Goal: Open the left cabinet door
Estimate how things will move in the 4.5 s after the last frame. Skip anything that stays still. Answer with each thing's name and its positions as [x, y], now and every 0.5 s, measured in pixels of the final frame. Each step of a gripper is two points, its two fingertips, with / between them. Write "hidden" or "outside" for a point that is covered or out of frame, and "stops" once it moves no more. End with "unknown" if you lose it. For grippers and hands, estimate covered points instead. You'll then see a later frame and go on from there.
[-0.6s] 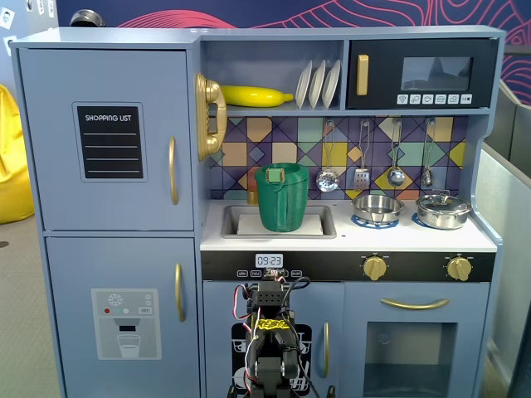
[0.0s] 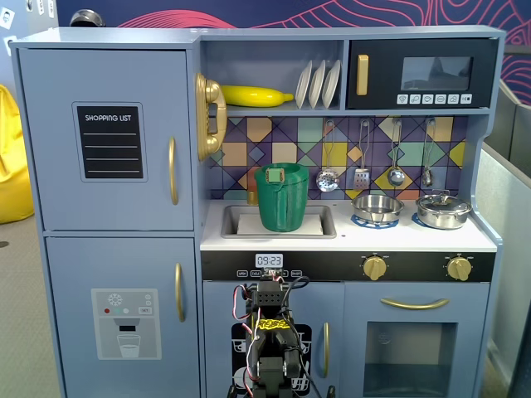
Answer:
blue cabinet door with shopping list: [106, 140] [106, 140] [106, 140] [105, 141] [102, 145] [99, 148] [95, 150] [89, 152] [80, 155] [72, 158]
gripper: [277, 357]/[276, 357] [243, 295]/[242, 296] [202, 197]/[190, 200] [180, 175]/[165, 179] [158, 175]/[143, 180] [170, 188]/[158, 194] [206, 189]/[195, 190] [150, 204]/[140, 209] [216, 243]/[209, 244] [272, 354]/[270, 354]

